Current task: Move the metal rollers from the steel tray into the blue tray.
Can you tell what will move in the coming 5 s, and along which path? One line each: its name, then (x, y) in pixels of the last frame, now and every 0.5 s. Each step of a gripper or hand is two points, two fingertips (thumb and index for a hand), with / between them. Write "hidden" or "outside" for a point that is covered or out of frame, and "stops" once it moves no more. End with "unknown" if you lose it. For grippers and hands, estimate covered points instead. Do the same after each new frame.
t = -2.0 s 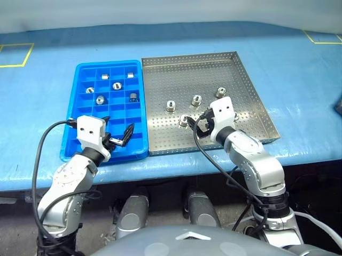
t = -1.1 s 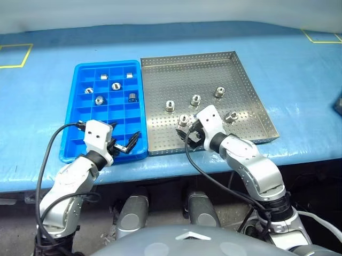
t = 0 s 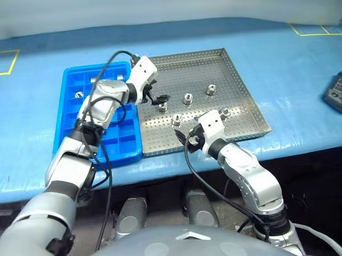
metal roller: (162, 107) (158, 108) (117, 60) hidden hidden hidden (67, 126) (71, 124) hidden (86, 116) hidden
metal roller: (177, 119) (173, 119) (172, 119) hidden hidden (177, 119) (169, 118) (161, 107) (93, 96) (96, 123) (95, 132)
metal roller: hidden (201, 122) hidden hidden (211, 125) hidden (198, 121) hidden (210, 125) (213, 126) (206, 124)
metal roller: (188, 99) (183, 98) (182, 98) (188, 99) (193, 100) (188, 98) (179, 97) (181, 98) (193, 99) (196, 100) (188, 99)
metal roller: (211, 90) (205, 88) (204, 87) (211, 90) (216, 91) (212, 90) (201, 87) (204, 87) (216, 91) (220, 92) (211, 90)
metal roller: (224, 114) (219, 111) (218, 110) (224, 113) (228, 115) (224, 113) (215, 109) (217, 110) (228, 115) (231, 117) (224, 114)
left gripper: (156, 81)/(170, 97) (155, 104)/(163, 109) (114, 55)/(127, 57) (86, 80)/(103, 80) (79, 95)/(101, 95) (129, 78)/(153, 88) (164, 113)/(178, 126) (156, 105)/(166, 110) (87, 95)/(102, 95) (90, 107)/(109, 109) (113, 94)/(137, 97)
right gripper: (175, 130)/(195, 117) (175, 129)/(197, 118) (169, 125)/(191, 113) (159, 125)/(180, 113) (151, 129)/(171, 114) (163, 131)/(184, 118) (173, 131)/(197, 122) (167, 130)/(188, 118) (156, 133)/(175, 119) (153, 135)/(172, 120) (162, 136)/(182, 123)

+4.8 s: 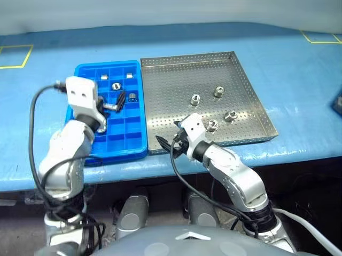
metal roller: hidden hidden (45, 145) hidden hidden hidden hidden (91, 114) stops
metal roller: (102, 127) (86, 138) (69, 149) hidden hidden hidden hidden hidden (105, 127) stops
metal roller: (212, 125) (198, 123) (183, 120) (154, 110) (111, 92) hidden hidden (85, 143) stops
metal roller: (195, 100) (179, 99) (162, 97) (169, 97) (189, 98) hidden hidden hidden hidden hidden (143, 93)
metal roller: (219, 92) (201, 88) (183, 84) (190, 86) (212, 89) (220, 91) (224, 93) stops
metal roller: (230, 116) (214, 111) (198, 106) (205, 107) (224, 113) (232, 116) (235, 117) stops
left gripper: (98, 90)/(125, 91) (135, 99)/(157, 105) (173, 109)/(189, 119) (152, 104)/(166, 108) (108, 85)/(123, 84) (98, 98)/(118, 97) (96, 105)/(122, 107) (117, 111)/(143, 122) (142, 124)/(166, 139) (142, 126)/(166, 140) (142, 128)/(167, 141)
right gripper: (156, 136)/(174, 122) (172, 136)/(193, 125) (188, 135)/(212, 128) (178, 132)/(200, 121) (155, 126)/(175, 111) (154, 116)/(174, 104) (159, 104)/(181, 96) (174, 90)/(204, 89) (186, 97)/(212, 97) (194, 100)/(206, 100) (147, 96)/(158, 90)

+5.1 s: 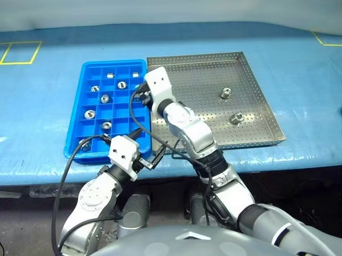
metal roller: (90, 115) (92, 113) (106, 107) (110, 106) (96, 111) (87, 115) stops
metal roller: (106, 126) (108, 125) (121, 120) (124, 119) (112, 123) (104, 126) stops
metal roller: (85, 145) (87, 143) (98, 135) (102, 133) (90, 140) (82, 145) stops
metal roller: (143, 93) (139, 106) (139, 106) (141, 105) (128, 108) (119, 110) stops
metal roller: (226, 93) (228, 94) (244, 99) (248, 101) (234, 95) hidden hidden (185, 98) (184, 100) stops
metal roller: (237, 118) (239, 119) (253, 126) (257, 128) (244, 121) hidden hidden hidden (232, 116) stops
left gripper: (142, 129)/(167, 141) (135, 132)/(160, 145) (122, 134)/(148, 143) (125, 134)/(151, 143) (134, 129)/(158, 140) (137, 127)/(161, 139) stops
right gripper: (138, 95)/(149, 87) (134, 109)/(144, 102) (134, 108)/(144, 102) (143, 103)/(163, 97) (189, 95)/(217, 97) (208, 100)/(238, 107) (210, 101)/(241, 110) (208, 101)/(239, 108) (196, 101)/(225, 106) (187, 102)/(208, 103) (179, 102)/(191, 101)
human hand: outside outside outside outside outside (231, 87)/(222, 79) (226, 93)/(218, 85) (196, 102)/(187, 93) (264, 77)/(257, 70) outside outside

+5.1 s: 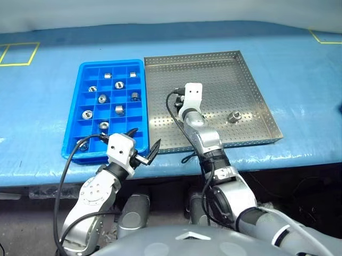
metal roller: (87, 115) (91, 113) (95, 111) (92, 112) (88, 114) (86, 115) (86, 115) (86, 115) (91, 113) (99, 109) (103, 107)
metal roller: (104, 126) (107, 125) (111, 123) (108, 124) (105, 126) (103, 126) (103, 126) (103, 126) (107, 124) (114, 121) (118, 120)
metal roller: (82, 145) (86, 142) (90, 140) (87, 142) (83, 144) (82, 145) (81, 146) (81, 146) (85, 142) (92, 138) (96, 135)
metal roller: (119, 110) (123, 109) (127, 107) (125, 108) (121, 109) (119, 110) (119, 110) (119, 110) (123, 108) (130, 107) (135, 105)
metal roller: (182, 100) (165, 109) (149, 117) (139, 123) (135, 123) (133, 124) (133, 124) (133, 124) hidden hidden hidden
metal roller: (234, 117) (238, 119) (243, 121) (240, 119) (237, 118) hidden hidden (183, 91) (117, 113) (116, 133) (123, 131)
left gripper: (137, 128)/(160, 139) (128, 129)/(152, 138) (118, 129)/(143, 136) (122, 126)/(147, 135) (125, 125)/(150, 134) (128, 126)/(152, 135) (129, 128)/(153, 137) (129, 128)/(153, 137) (126, 134)/(151, 143) (124, 154)/(149, 165) (126, 148)/(151, 161)
right gripper: (177, 101)/(189, 100) (160, 111)/(171, 107) (143, 120)/(154, 114) (160, 114)/(182, 108) (200, 100)/(229, 105) (215, 110)/(241, 123) (223, 114)/(238, 122) (186, 97)/(199, 98) (107, 118)/(115, 110) (108, 140)/(113, 130) (116, 137)/(121, 127)

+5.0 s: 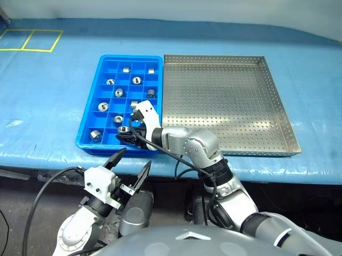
metal roller: (103, 107) (101, 108) (99, 110) (96, 111) (96, 111) (97, 110) (95, 111) (94, 112) stops
metal roller: (118, 120) (117, 121) (114, 122) (112, 123) hidden hidden (111, 123) (110, 124) stops
metal roller: (96, 135) (95, 137) (93, 139) (90, 140) (91, 140) (92, 139) (90, 140) (89, 141) (88, 142) stops
metal roller: (135, 105) (133, 106) (130, 106) (128, 107) hidden hidden (127, 107) (126, 108) stops
metal roller: (123, 131) hidden hidden hidden hidden (121, 134) (218, 98) (204, 122) (180, 123) hidden hidden
left gripper: (126, 148)/(151, 161) (130, 148)/(154, 160) (132, 147)/(157, 159) (135, 146)/(159, 158) (135, 145)/(159, 157) (135, 145)/(160, 157) (137, 143)/(160, 157) (137, 143)/(162, 155) (138, 141)/(163, 155) (139, 139)/(162, 153) (138, 138)/(161, 153)
right gripper: (116, 137)/(121, 127) (116, 135)/(125, 125) (114, 135)/(127, 125) (112, 135)/(129, 124) (116, 135)/(132, 124) (120, 135)/(136, 124) (124, 132)/(141, 123) (121, 134)/(137, 124) (123, 122)/(141, 114) (136, 109)/(155, 103) (154, 119)/(168, 112)
human hand: outside outside outside (135, 65)/(133, 59) (119, 108)/(111, 106) (122, 132)/(113, 130) (219, 101)/(216, 90) (206, 127)/(199, 114) (188, 127)/(178, 109) outside outside

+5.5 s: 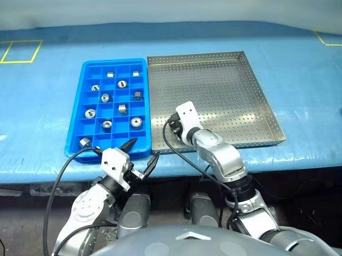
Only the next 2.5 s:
metal roller: (90, 114) (95, 111) (101, 109) (105, 107) hidden hidden
metal roller: (107, 125) (111, 123) (116, 121) (120, 120) hidden hidden
metal roller: (85, 143) (90, 141) (95, 137) (98, 135) (90, 140) (79, 147)
metal roller: (122, 109) hidden hidden (136, 105) (127, 108) (115, 111)
metal roller: (177, 126) (152, 125) (122, 124) (132, 135) (125, 139) (116, 143)
left gripper: (137, 138)/(160, 152) (127, 143)/(151, 154) (115, 149)/(140, 157) (118, 145)/(143, 154) (106, 121)/(133, 129) (92, 100)/(120, 104)
right gripper: (173, 129)/(182, 121) (148, 129)/(157, 121) (119, 130)/(128, 121) (122, 133)/(139, 122) (148, 118)/(168, 108) (176, 113)/(199, 106)

